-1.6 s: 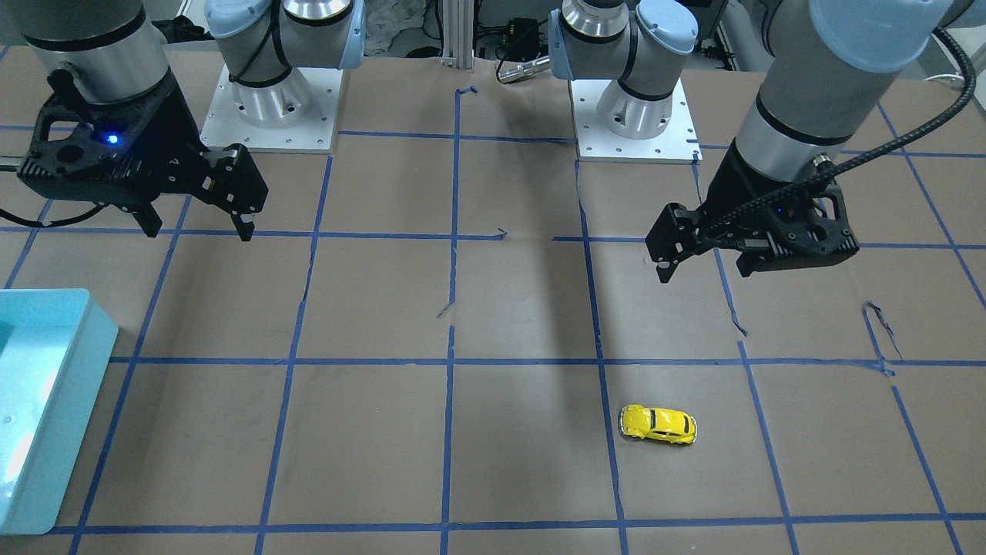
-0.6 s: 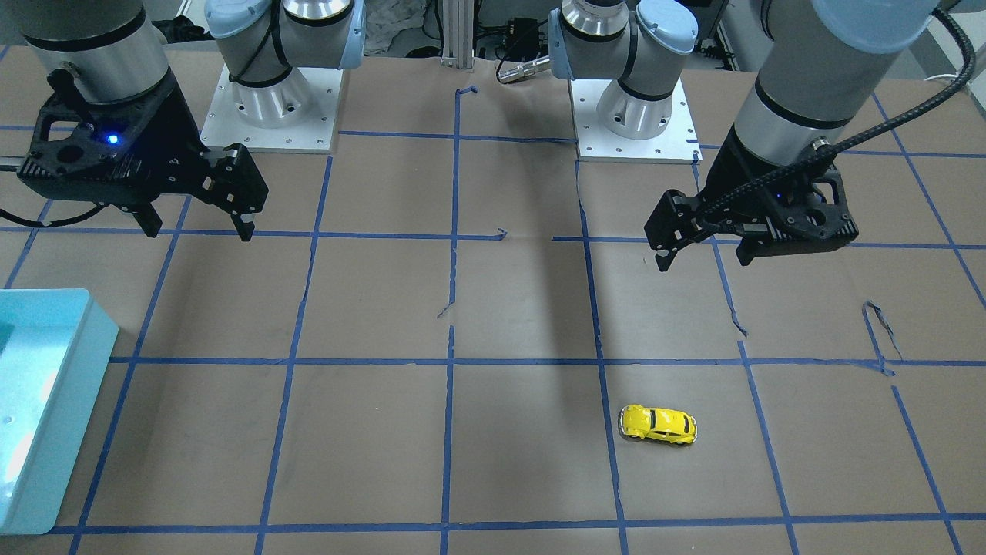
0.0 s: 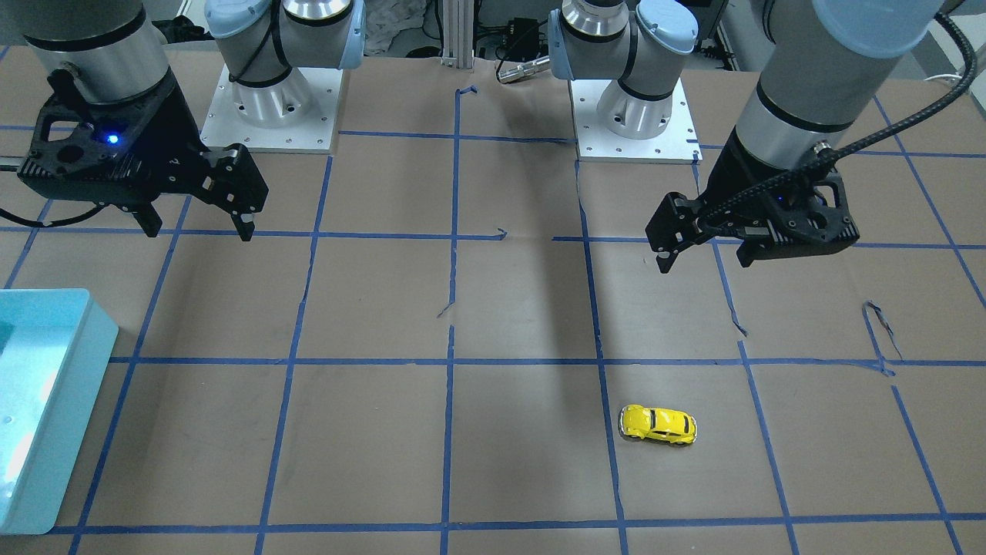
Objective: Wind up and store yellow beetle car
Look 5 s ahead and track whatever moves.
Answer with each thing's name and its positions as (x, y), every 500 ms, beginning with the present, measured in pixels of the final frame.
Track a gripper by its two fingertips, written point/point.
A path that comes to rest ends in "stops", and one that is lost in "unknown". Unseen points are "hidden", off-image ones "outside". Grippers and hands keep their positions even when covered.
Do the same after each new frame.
robot's left gripper: (737, 261)/(664, 267) (737, 261)/(665, 267) (737, 260)/(664, 267) (737, 261)/(664, 267) (745, 267)/(674, 277) (746, 284)/(705, 326) (706, 331)/(705, 389) (664, 371)/(670, 428) (657, 384)/(660, 439) (655, 398)/(658, 443) (657, 414)/(660, 441)
robot's right gripper: (247, 234)/(162, 231) (247, 234)/(162, 231) (247, 234)/(162, 231) (247, 234)/(162, 231) (247, 234)/(162, 231) (247, 234)/(162, 231) (247, 234)/(162, 231) (246, 232)/(161, 229) (227, 241)/(142, 236) (201, 235)/(117, 228) (232, 207)/(148, 199)

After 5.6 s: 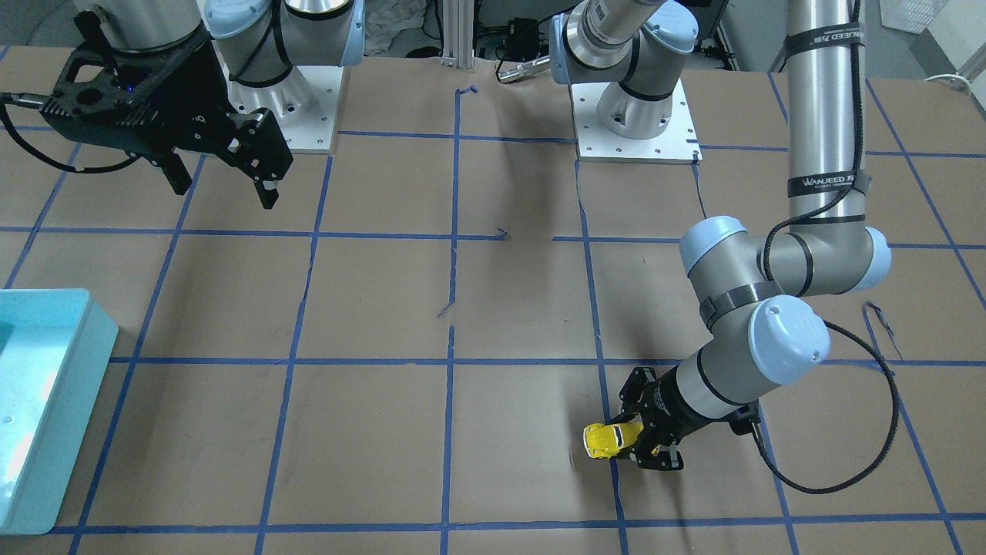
yellow beetle toy car: (621, 439) (624, 442) (627, 444) (633, 446) (652, 447) (673, 447) (695, 446) (717, 446) (721, 446) (638, 440) (522, 433)
robot's left gripper: (617, 425)/(624, 453) (604, 424)/(612, 452) (610, 428)/(615, 455) (625, 432)/(629, 460) (647, 434)/(651, 461) (669, 434)/(673, 462) (691, 433)/(696, 460) (714, 432)/(719, 459) (719, 431)/(724, 458) (719, 421)/(729, 471) (739, 406)/(734, 458)

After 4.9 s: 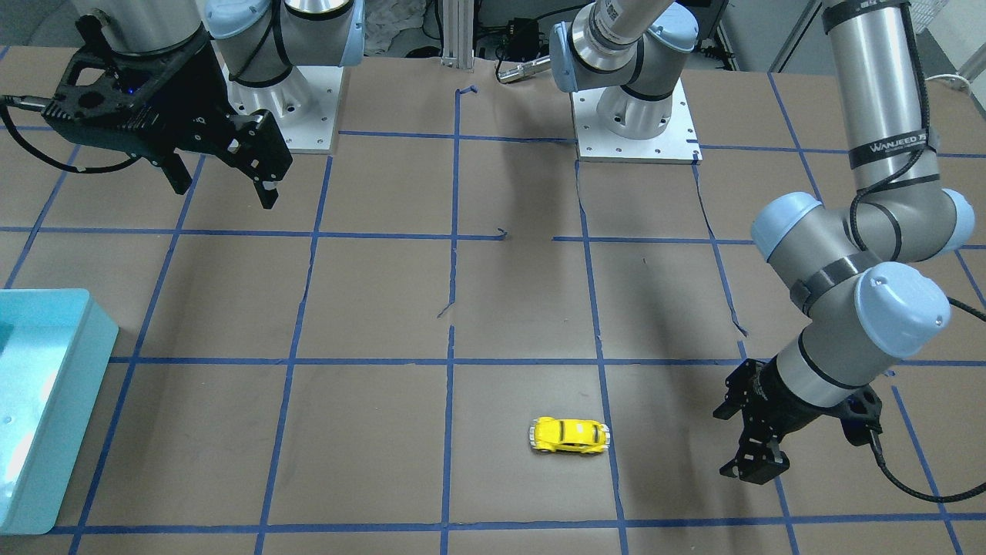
yellow beetle toy car: (570, 436) (357, 422) (144, 409) stops
robot's left gripper: (726, 413)/(728, 465) (802, 362)/(764, 407) (835, 273)/(773, 303) (825, 244)/(751, 264) (767, 238)/(691, 244) (736, 222)/(665, 224) (721, 210)/(651, 211) (715, 209)/(645, 209) (714, 216)/(645, 217) stops
robot's right gripper: (269, 201)/(190, 189) (268, 201)/(189, 189) (268, 201)/(189, 189) (260, 208)/(181, 195) (163, 245)/(103, 212) (123, 305)/(99, 250) (117, 364)/(110, 302) (118, 405)/(124, 343) (137, 425)/(146, 370) (134, 425)/(142, 372) (137, 423)/(143, 380)

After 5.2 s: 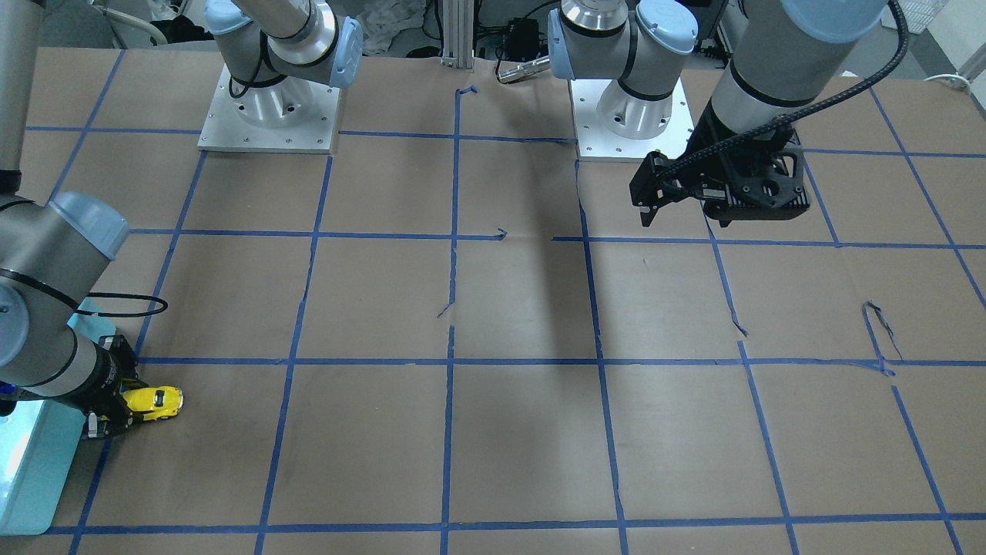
yellow beetle toy car: (143, 405) (133, 398) (91, 378) (25, 347) (9, 359) (3, 379) (1, 394) (2, 405) (3, 413) stops
robot's right gripper: (139, 420)/(144, 390) (129, 420)/(132, 393) (115, 393)/(109, 367) (36, 364)/(14, 346) outside outside outside outside (28, 363)/outside (161, 278)/(69, 290) (223, 206)/(128, 219)

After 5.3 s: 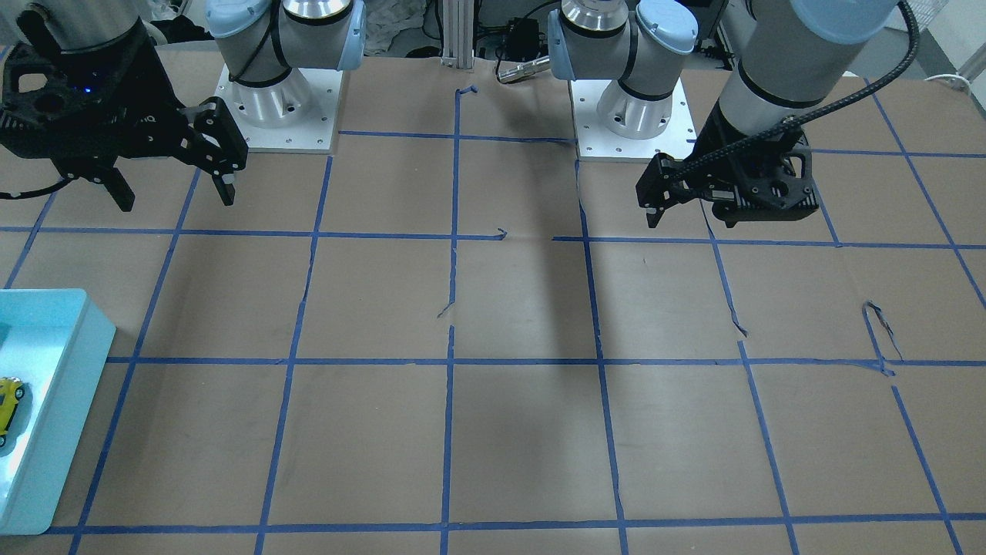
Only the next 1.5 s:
robot's right gripper: (228, 199)/(135, 206) (242, 198)/(153, 196) stops

